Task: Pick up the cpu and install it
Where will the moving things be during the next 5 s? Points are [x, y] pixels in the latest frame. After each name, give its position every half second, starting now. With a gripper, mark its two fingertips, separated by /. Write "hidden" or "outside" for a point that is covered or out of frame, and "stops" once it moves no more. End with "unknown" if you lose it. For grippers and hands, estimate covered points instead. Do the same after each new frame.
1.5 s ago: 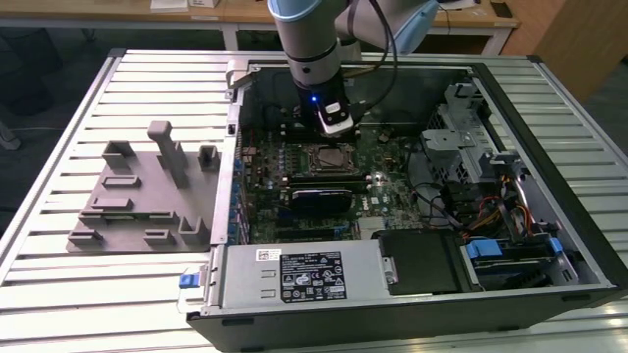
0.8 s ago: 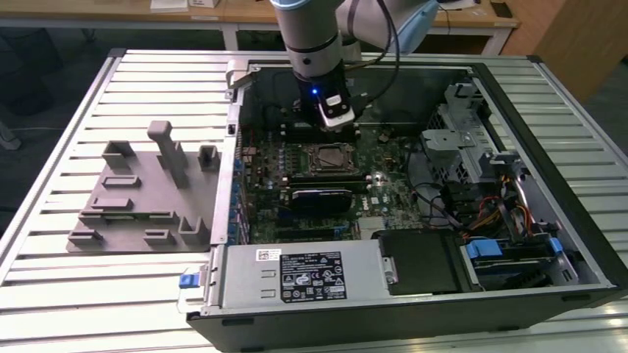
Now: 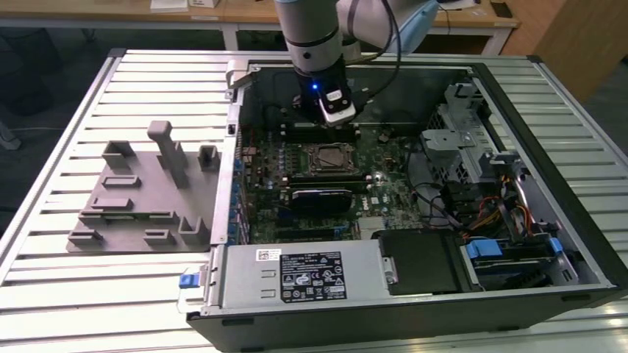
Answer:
gripper: [333, 139]/[333, 139] [331, 140]/[331, 140] [330, 143]/[329, 143] [329, 147]/[329, 147] [328, 151]/[328, 151] [326, 155]/[325, 155] [325, 155]/[325, 155] [325, 156]/[325, 156] [325, 154]/[325, 154] stops

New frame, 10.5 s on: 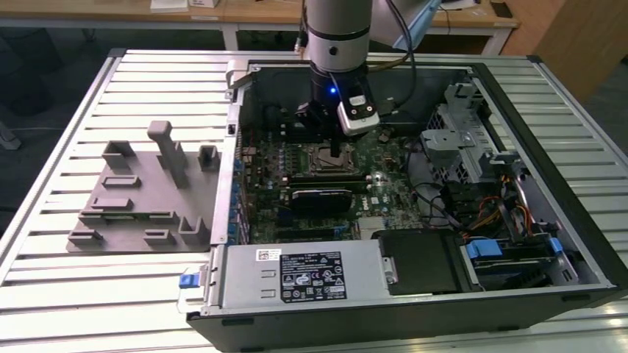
gripper: [335, 158]/[334, 158] [335, 161]/[334, 161] [334, 164]/[334, 164] [334, 165]/[333, 165] [332, 165]/[331, 165] [330, 166]/[329, 166] [328, 166]/[327, 166] [326, 166]/[326, 166] [325, 167]/[325, 167] [324, 169]/[324, 169] [323, 171]/[322, 171]

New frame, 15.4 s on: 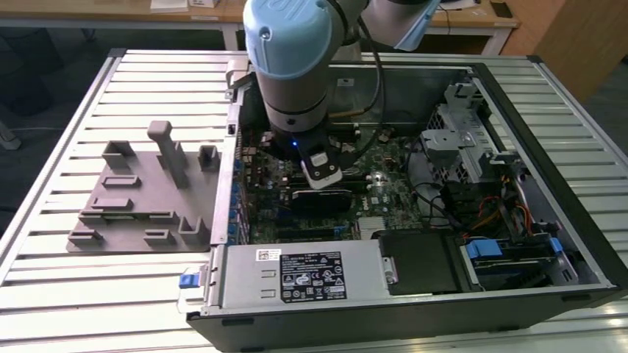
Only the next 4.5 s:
gripper: [304, 170]/[303, 169] [304, 165]/[303, 165] [305, 163]/[305, 163] [311, 162]/[311, 162] [318, 163]/[318, 162] [323, 164]/[323, 164] [327, 165]/[327, 165] [329, 164]/[329, 164] stops

